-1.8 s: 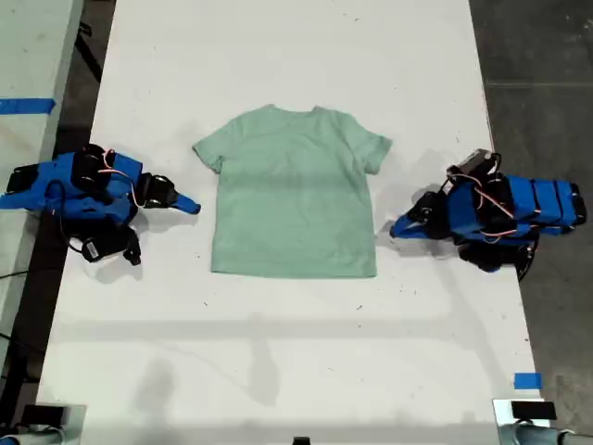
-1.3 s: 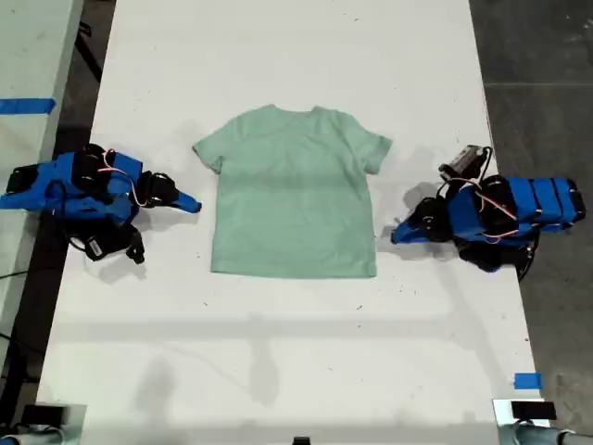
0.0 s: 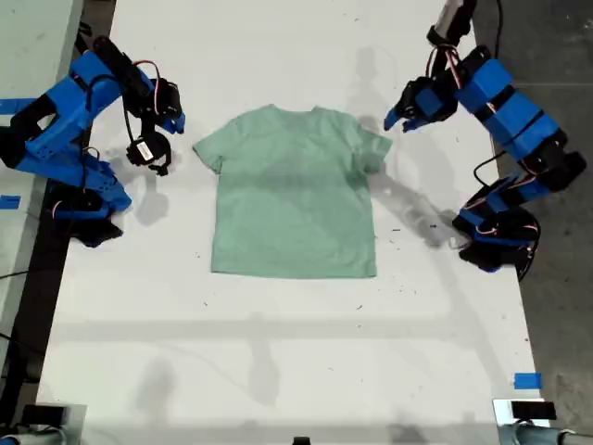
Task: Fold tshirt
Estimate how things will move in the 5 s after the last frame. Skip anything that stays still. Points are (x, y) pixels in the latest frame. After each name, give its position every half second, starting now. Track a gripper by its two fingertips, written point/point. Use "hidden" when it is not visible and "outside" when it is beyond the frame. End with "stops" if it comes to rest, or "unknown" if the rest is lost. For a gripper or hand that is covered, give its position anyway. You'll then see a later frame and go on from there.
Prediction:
left gripper: (183, 130)/(178, 132) (184, 130)/(179, 132) (186, 131)/(181, 133) (187, 133)/(183, 135) (189, 137)/(184, 138) (190, 139)/(185, 141) (195, 137)/(188, 139) (217, 134)/(196, 134) (238, 135)/(205, 134) (231, 138)/(216, 139) (240, 127)/(236, 129)
right gripper: (385, 127)/(404, 130) (367, 136)/(405, 145) (374, 146)/(392, 150) (385, 145)/(389, 146) (364, 140)/(368, 141) (305, 149)/(335, 155) (330, 142)/(362, 146) (350, 154)/(379, 157) (360, 169)/(389, 173) (360, 174)/(388, 178) (364, 176)/(391, 180)

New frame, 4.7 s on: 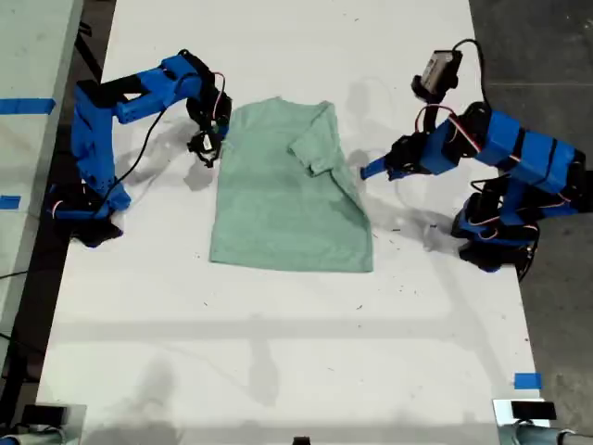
green t-shirt: (287, 188) (287, 187) (288, 188) (288, 188) (288, 188) (289, 188) (295, 189) (299, 193) (291, 194) (286, 194) (285, 194)
left gripper: (224, 136)/(220, 138) (251, 121)/(246, 123) (280, 148)/(266, 146) (261, 154)/(234, 147) (210, 196)/(195, 194) (222, 208)/(200, 204) (227, 207)/(206, 203) (228, 207)/(208, 203) (229, 209)/(208, 205) (228, 211)/(205, 207) (239, 221)/(214, 216)
right gripper: (361, 175)/(389, 179) (365, 176)/(393, 181) (367, 180)/(394, 184) (372, 189)/(395, 192) (381, 207)/(390, 210) (353, 226)/(382, 225) (360, 231)/(369, 231) (353, 232)/(357, 232) (312, 243)/(316, 243) (284, 235)/(321, 233) (305, 225)/(350, 225)

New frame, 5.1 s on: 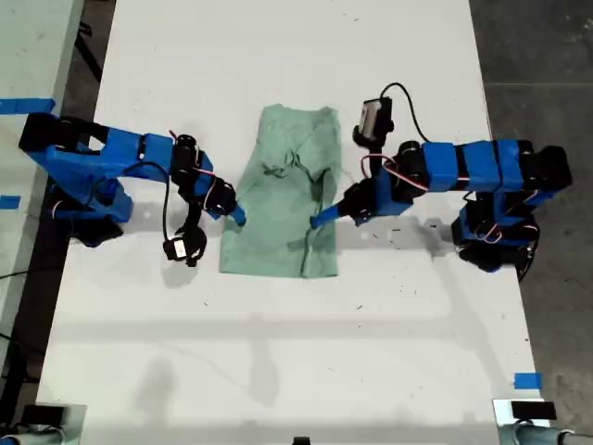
left gripper: (242, 223)/(217, 219) (234, 226)/(226, 225) (235, 220)/(232, 221) (275, 229)/(271, 229) (290, 232)/(262, 223) (258, 220)/(228, 211) (235, 217)/(208, 210) (230, 227)/(217, 225) (233, 234)/(228, 235) (241, 236)/(235, 237) (227, 236)/(211, 235)
right gripper: (311, 223)/(357, 224) (313, 226)/(357, 227) (315, 226)/(359, 228) (329, 222)/(370, 226) (330, 222)/(371, 227) (339, 220)/(378, 226) (350, 218)/(386, 225) (350, 222)/(385, 228) (350, 224)/(384, 230) (350, 225)/(385, 231) (354, 231)/(390, 235)

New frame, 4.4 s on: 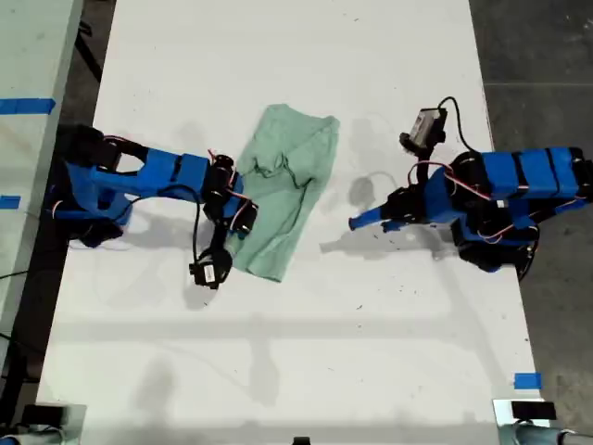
green t-shirt: (280, 192) (281, 192) (282, 193) (283, 193) (283, 193) (283, 193) (283, 199) (283, 211) (281, 245) (281, 226) (272, 189)
left gripper: (244, 236)/(240, 237) (230, 236)/(216, 235) (217, 236)/(192, 233) (211, 236)/(178, 230) (239, 241)/(207, 234) (263, 249)/(238, 243) (269, 255)/(252, 253) (271, 270)/(264, 270) (269, 301)/(264, 303) (266, 251)/(261, 253) (261, 164)/(256, 166)
right gripper: (349, 224)/(384, 230) (353, 230)/(389, 235) (357, 236)/(394, 239) (353, 243)/(393, 245) (314, 260)/(351, 255) (277, 273)/(305, 266) (278, 278)/(303, 273) (303, 286)/(311, 285) (322, 311)/(327, 312) (318, 253)/(322, 254) (310, 178)/(314, 179)

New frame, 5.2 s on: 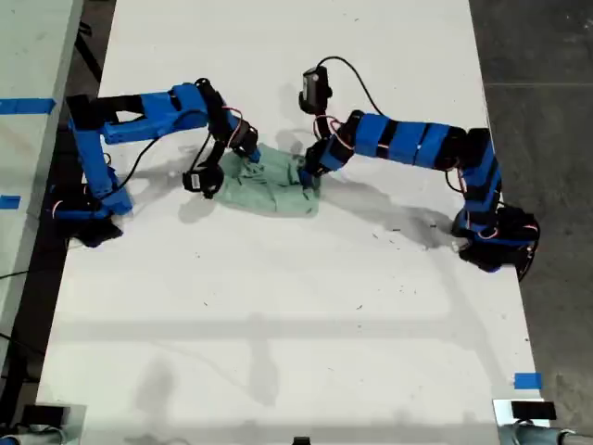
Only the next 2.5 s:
left gripper: (257, 159)/(251, 159) (239, 151)/(208, 150) (219, 168)/(179, 165) (199, 202)/(179, 201) (190, 208)/(188, 210) (191, 213)/(189, 215)
right gripper: (303, 183)/(308, 184) (314, 179)/(338, 178) (341, 198)/(371, 199) (376, 236)/(395, 240) (384, 245)/(393, 249) (384, 246)/(386, 248)

